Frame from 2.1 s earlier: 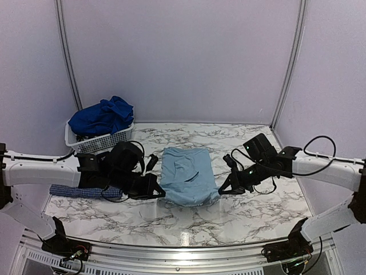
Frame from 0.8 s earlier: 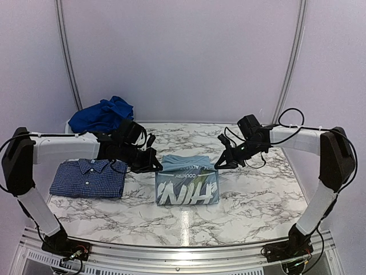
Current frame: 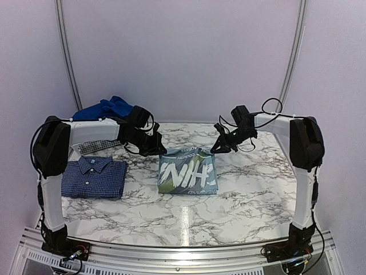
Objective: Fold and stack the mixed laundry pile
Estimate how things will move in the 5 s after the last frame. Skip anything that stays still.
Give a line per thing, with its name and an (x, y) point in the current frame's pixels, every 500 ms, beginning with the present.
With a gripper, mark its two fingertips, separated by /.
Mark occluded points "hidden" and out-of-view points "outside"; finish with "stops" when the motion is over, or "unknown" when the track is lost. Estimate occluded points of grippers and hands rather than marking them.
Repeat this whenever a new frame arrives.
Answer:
light blue printed T-shirt: (188, 171) (188, 171) (189, 168) (189, 165) (189, 164) (190, 166) (190, 168) (190, 168) (193, 170) (197, 175) (211, 177)
robot's left gripper: (165, 152)/(165, 152) (155, 152)/(166, 147) (163, 156)/(169, 154) (165, 152)/(170, 148) (160, 145)/(171, 141) (171, 175)/(180, 172) (166, 166)/(180, 171) (202, 173)/(209, 186) (211, 184)/(211, 184) (218, 188)/(218, 188) (220, 191)/(221, 195)
robot's right gripper: (212, 152)/(212, 152) (218, 147)/(224, 151) (203, 143)/(206, 146) (203, 150)/(206, 152) (206, 139)/(211, 143) (197, 176)/(201, 179) (215, 171)/(219, 174) (228, 171)/(232, 176) (226, 177)/(234, 186) (216, 173)/(224, 186) (216, 180)/(218, 183)

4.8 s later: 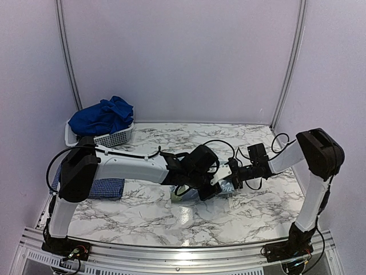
light blue printed T-shirt: (200, 179) (234, 171) (269, 163) (253, 158) (208, 165) (196, 168) (192, 170) (182, 176) stops
robot's left gripper: (221, 191)/(221, 191) (201, 166)/(217, 184) (174, 169)/(193, 181) (154, 164)/(175, 172) (135, 163)/(156, 164) (158, 162)/(179, 162) (157, 167)/(176, 166) (163, 163)/(178, 162) (155, 157)/(166, 156) (157, 157)/(163, 156) (161, 159)/(164, 158)
robot's right gripper: (215, 176)/(218, 183) (229, 181)/(229, 181) (283, 151)/(283, 151) (249, 156)/(249, 156) (173, 176)/(185, 171) (213, 146)/(221, 149) (198, 161)/(205, 163) (220, 178)/(228, 183) (212, 172)/(219, 176) (208, 156)/(212, 159) (206, 159)/(208, 160)

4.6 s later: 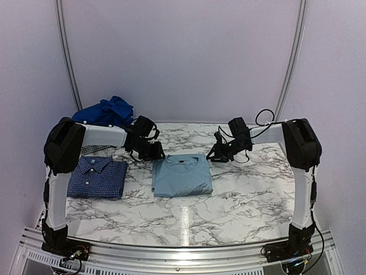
robot's left gripper: (158, 158)/(164, 157) (162, 158)/(163, 158) (160, 155)/(160, 155) (155, 149)/(155, 149) (144, 152)/(161, 149) (174, 169)/(188, 164) (149, 170)/(163, 162) (113, 148)/(128, 135) (106, 162)/(121, 148) (129, 172)/(142, 158) (144, 174)/(156, 158)
robot's right gripper: (207, 158)/(211, 160) (206, 159)/(207, 159) (206, 157)/(206, 157) (202, 141)/(202, 141) (202, 138)/(209, 141) (187, 171)/(191, 176) (197, 172)/(202, 174) (160, 178)/(165, 172) (159, 191)/(160, 189) (159, 169)/(159, 169) (158, 172)/(158, 172)

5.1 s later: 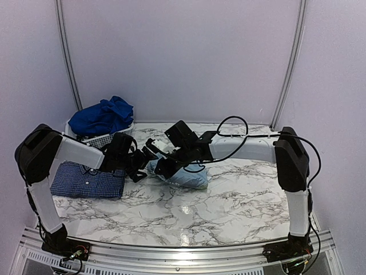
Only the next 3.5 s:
light blue printed T-shirt: (179, 171) (175, 175) (156, 181) (127, 173) (113, 161) (100, 171) (95, 176) (93, 179)
robot's left gripper: (147, 175)/(158, 158) (157, 170)/(161, 166) (146, 168)/(146, 168) (121, 160)/(121, 160) (111, 143)/(111, 143) (86, 156)/(90, 156) (61, 143)/(81, 142) (108, 143)/(130, 144)
robot's right gripper: (156, 173)/(156, 172) (149, 177)/(149, 176) (161, 165)/(175, 157) (175, 169)/(190, 161) (175, 169)/(190, 161) (176, 170)/(192, 162) (200, 159)/(216, 155) (225, 153)/(242, 153)

